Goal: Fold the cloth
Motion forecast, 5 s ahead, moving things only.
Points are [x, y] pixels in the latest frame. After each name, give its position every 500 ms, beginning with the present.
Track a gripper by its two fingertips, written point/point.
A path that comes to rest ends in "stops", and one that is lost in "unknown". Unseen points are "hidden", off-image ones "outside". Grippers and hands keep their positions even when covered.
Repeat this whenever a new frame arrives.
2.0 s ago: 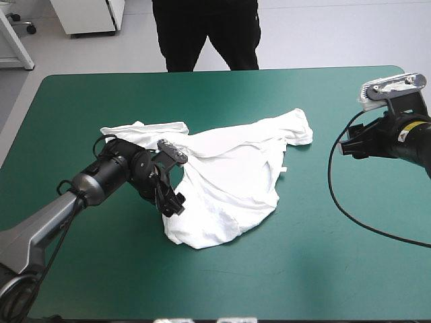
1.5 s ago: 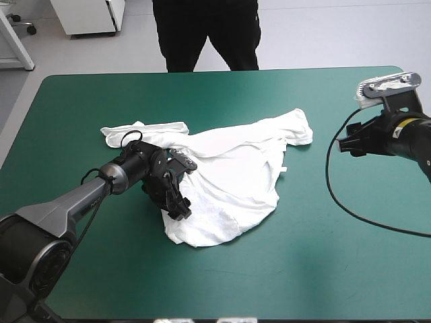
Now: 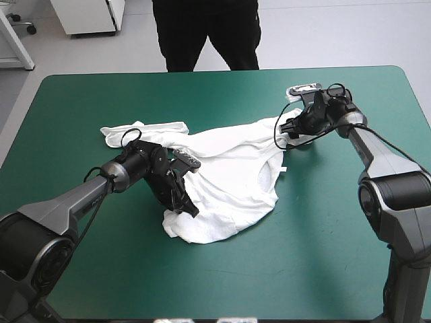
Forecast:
white T-shirt: [221, 172] [214, 150] [207, 128] [210, 129] [219, 178] [211, 178] [215, 168] [211, 161] stops
left gripper: [178, 213]/[174, 211] outside outside outside outside outside [132, 78]/[129, 76] [139, 90]/[135, 89] [142, 97]/[127, 93] [133, 120]/[105, 113] [111, 179]/[81, 174]
right gripper: [292, 137]/[304, 133] outside outside outside outside outside [325, 64]/[328, 59] [304, 88]/[307, 85] [299, 100]/[311, 96] [313, 109]/[333, 104] [330, 135]/[350, 129]

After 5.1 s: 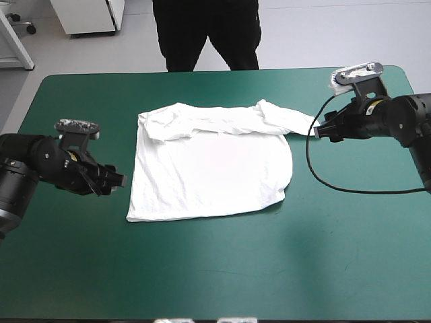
white T-shirt: [211, 158] [211, 158] [211, 158] [211, 158] [211, 158] [212, 155] [224, 124] [214, 103] [218, 110] [221, 117] [229, 87]
left gripper: [106, 194]/[75, 189] [139, 208]/[111, 207] [143, 213]/[118, 211] [138, 213]/[133, 211] [139, 211]/[135, 209] [140, 203]/[137, 202] [124, 122]/[120, 118] [94, 52]/[91, 46] outside outside outside
right gripper: [335, 141]/[354, 135] [335, 156]/[356, 150] [318, 180]/[337, 172] [278, 196]/[299, 188] [278, 196]/[290, 191] [279, 191]/[283, 189] [304, 111]/[308, 108] [354, 36]/[358, 30] outside outside outside

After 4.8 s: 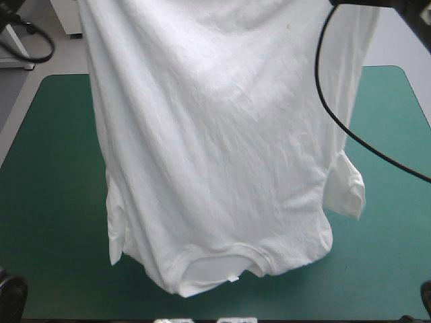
white T-shirt: [222, 121] [236, 53] [240, 45] [237, 113] [234, 160] [234, 179] [235, 188] stops
left gripper: outside outside [150, 12]/[147, 9] [155, 145]/[152, 142] [143, 238]/[140, 236] [140, 262]/[136, 260] [146, 238]/[135, 236] [157, 186]/[136, 183] [165, 158]/[140, 156] [162, 164]/[148, 162] [159, 163]/[154, 161]
right gripper: outside outside [336, 21]/[339, 17] [319, 146]/[323, 143] [312, 235]/[316, 233] [321, 262]/[325, 260] [323, 241]/[332, 238] [321, 191]/[338, 188] [320, 159]/[342, 156] [316, 158]/[338, 155] [308, 158]/[327, 156]

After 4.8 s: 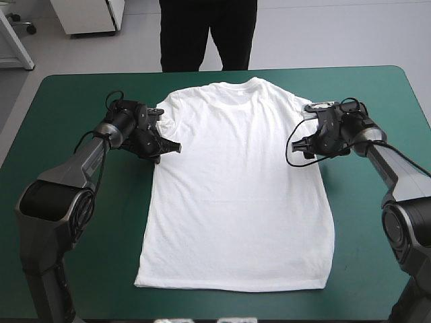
white T-shirt: [236, 190] [236, 190] [236, 190] [234, 173] [226, 131] [229, 128] [230, 116] [231, 113] [235, 145] [234, 169] [233, 178]
left gripper: [158, 163]/[154, 161] [159, 163]/[155, 161] [159, 162]/[155, 161] [146, 132]/[142, 131] [110, 83]/[107, 80] [102, 65]/[99, 61] [125, 78]/[121, 74] [146, 109]/[142, 107] [147, 178]/[143, 176] [139, 213]/[135, 211] [138, 228]/[127, 225]
right gripper: [308, 158]/[331, 156] [308, 159]/[322, 157] [308, 159]/[314, 158] [314, 122]/[318, 120] [340, 80]/[343, 76] [348, 62]/[351, 57] [331, 75]/[335, 71] [316, 107]/[321, 104] [319, 177]/[324, 175] [322, 211]/[326, 209] [319, 224]/[331, 222]

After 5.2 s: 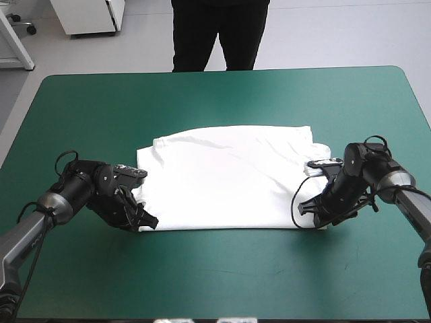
left gripper: [138, 231]/[124, 227] [127, 190]/[105, 187] [123, 158]/[95, 155] [144, 164]/[119, 161] [153, 164]/[136, 162] [176, 159]/[168, 157] [192, 167]/[187, 165] [207, 164]/[183, 157] [188, 137]/[166, 130] [182, 133]/[158, 125] [181, 133]/[157, 124]
right gripper: [318, 227]/[335, 224] [333, 194]/[354, 190] [346, 166]/[369, 163] [346, 166]/[369, 163] [346, 167]/[369, 164] [345, 168]/[368, 165] [344, 168]/[367, 165] [343, 164]/[366, 160] [324, 166]/[345, 162] [320, 170]/[343, 168] [322, 170]/[333, 169]

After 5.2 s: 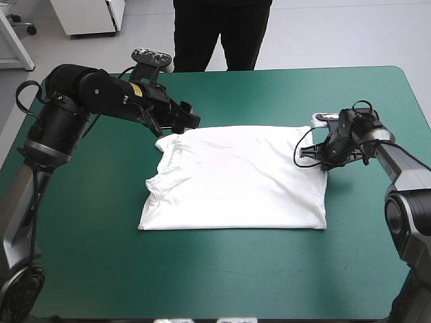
left gripper: [181, 133]/[157, 124] [172, 131]/[148, 123] [160, 130]/[135, 122] [147, 129]/[122, 121] [148, 155]/[127, 148] [152, 187]/[136, 182] [156, 219]/[146, 216] [157, 225]/[152, 223] [157, 225]/[152, 223] [157, 224]/[153, 222] [159, 221]/[154, 219]
right gripper: [323, 170]/[328, 168] [318, 165]/[322, 163] [306, 158]/[319, 155] [294, 151]/[315, 146] [305, 170]/[328, 165] [322, 194]/[345, 190] [339, 218]/[361, 216] [322, 224]/[345, 223] [313, 224]/[331, 224] [316, 222]/[321, 221] [315, 218]/[320, 217]

